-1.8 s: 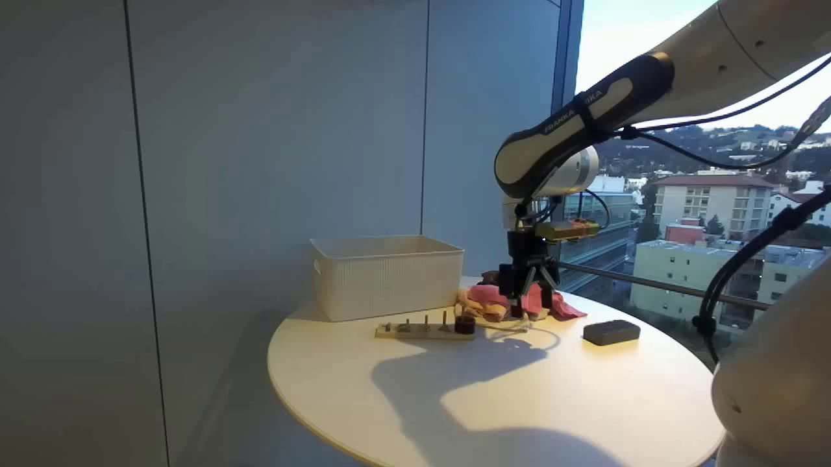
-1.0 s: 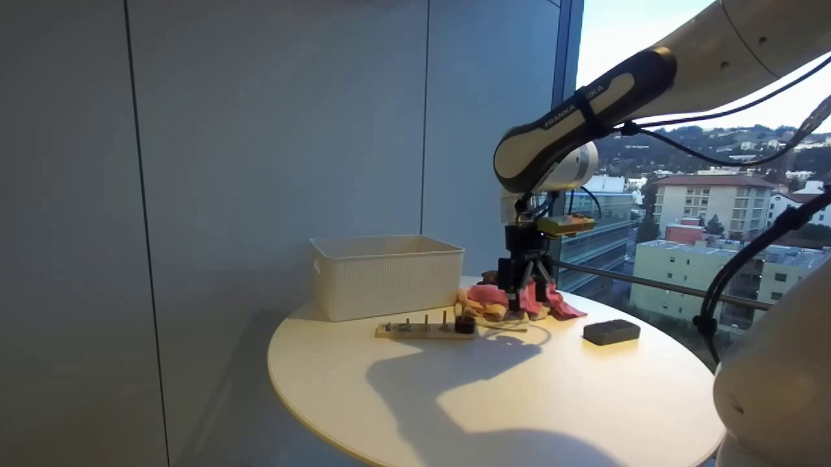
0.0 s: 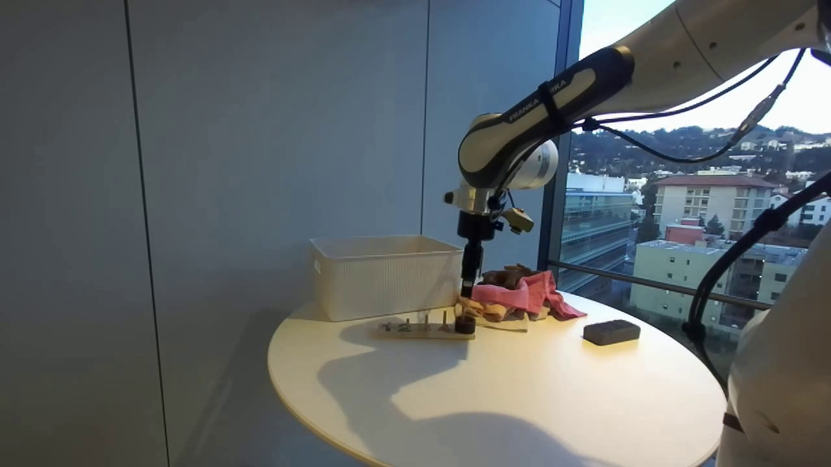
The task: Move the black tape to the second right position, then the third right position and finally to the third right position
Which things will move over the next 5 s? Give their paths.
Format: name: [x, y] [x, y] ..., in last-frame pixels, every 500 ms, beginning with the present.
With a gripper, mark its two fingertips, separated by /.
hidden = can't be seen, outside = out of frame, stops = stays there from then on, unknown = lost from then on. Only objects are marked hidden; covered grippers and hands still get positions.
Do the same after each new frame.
gripper: [471, 283]/[468, 297] [474, 292]/[475, 306] [473, 301]/[477, 316] [468, 304]/[471, 318] [471, 310]/[472, 322] [467, 315]/[468, 328] [468, 330]/[470, 339] [473, 331]/[474, 340] [482, 334]/[485, 342] stops

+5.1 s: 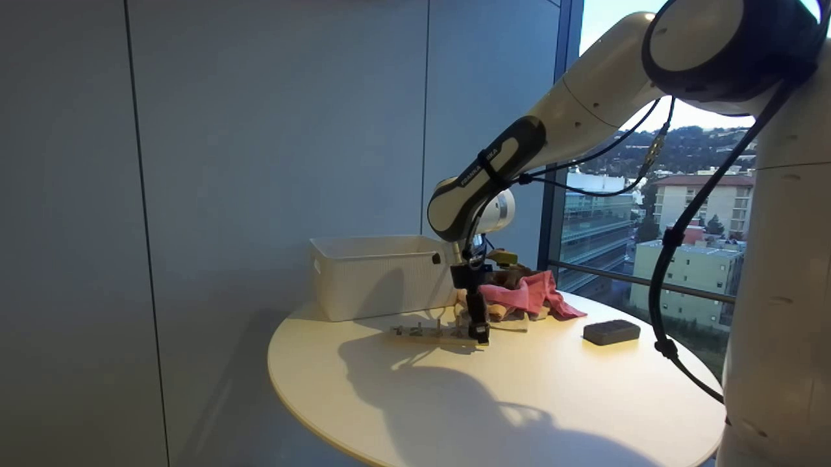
black tape roll: [478, 331] [479, 331] [479, 322] [479, 312] [480, 307] [475, 311] [478, 307] [474, 306] [465, 304] [463, 313] [461, 318]
gripper: [482, 331]/[485, 343] [481, 324]/[483, 335] [482, 327]/[483, 334] [482, 312]/[483, 320] [483, 301]/[486, 312] [473, 309]/[480, 321] [479, 295]/[489, 308] [470, 302]/[482, 315] [460, 294]/[472, 308] [459, 305]/[473, 319] [452, 312]/[465, 326]

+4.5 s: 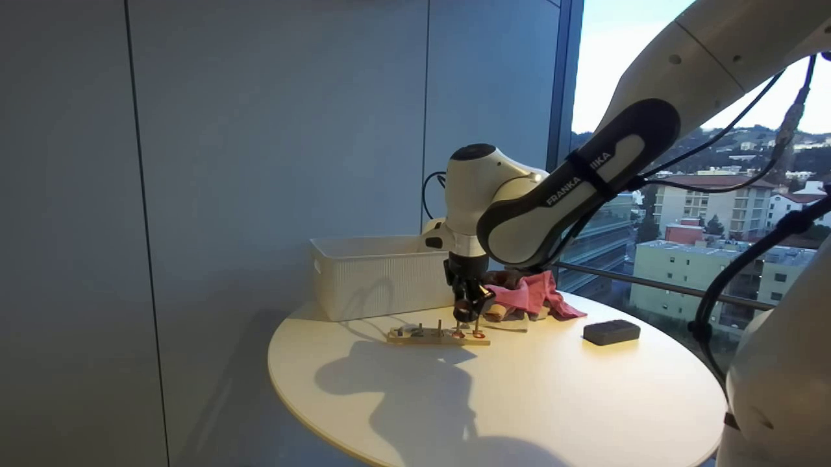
gripper: [460, 305]/[473, 318] [453, 312]/[466, 326] [447, 312]/[467, 333] [446, 312]/[467, 333] [447, 305]/[470, 329] [447, 303]/[472, 323] [443, 308]/[468, 329] [443, 311]/[466, 331] [444, 315]/[463, 334] [450, 323]/[460, 334] [451, 315]/[460, 325]

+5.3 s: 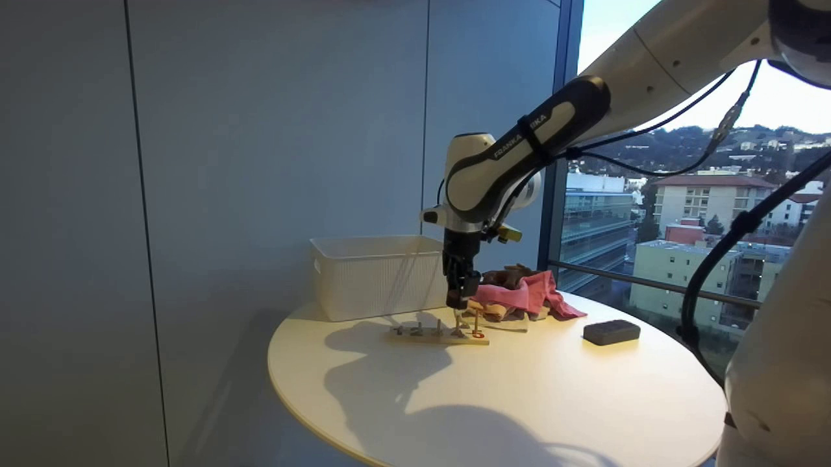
black tape roll: [456, 300] [449, 303] [443, 306] [439, 310] [439, 318] [440, 327] stops
gripper: [453, 298]/[462, 308] [446, 287]/[459, 298] [434, 302]/[449, 313] [431, 309]/[446, 320] [431, 311]/[445, 322] [425, 303]/[451, 323] [434, 297]/[459, 315] [435, 300]/[460, 318] [429, 314]/[455, 331] [428, 322]/[450, 336] [430, 324]/[444, 333]

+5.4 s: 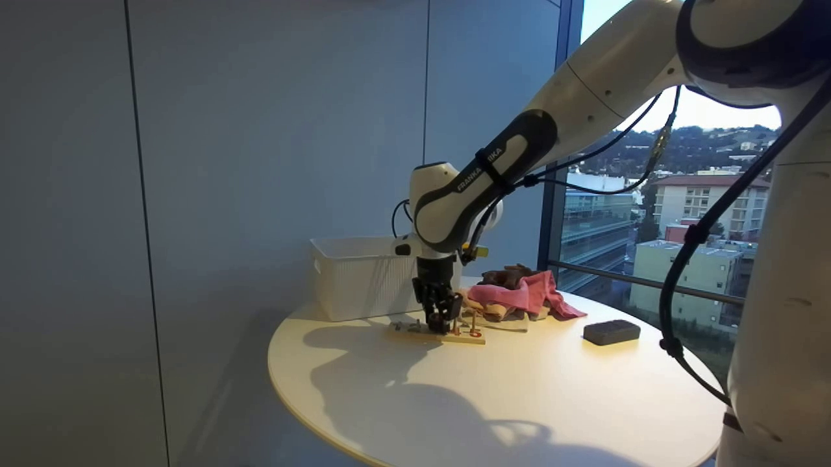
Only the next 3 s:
black tape roll: [439, 324] [436, 306] [423, 304] [419, 314] [421, 323] stops
gripper: [431, 323]/[445, 331] [428, 302]/[443, 312] [414, 306]/[431, 316] [409, 312]/[426, 322] [403, 309]/[432, 326] [406, 304]/[436, 323] [438, 290]/[464, 308]

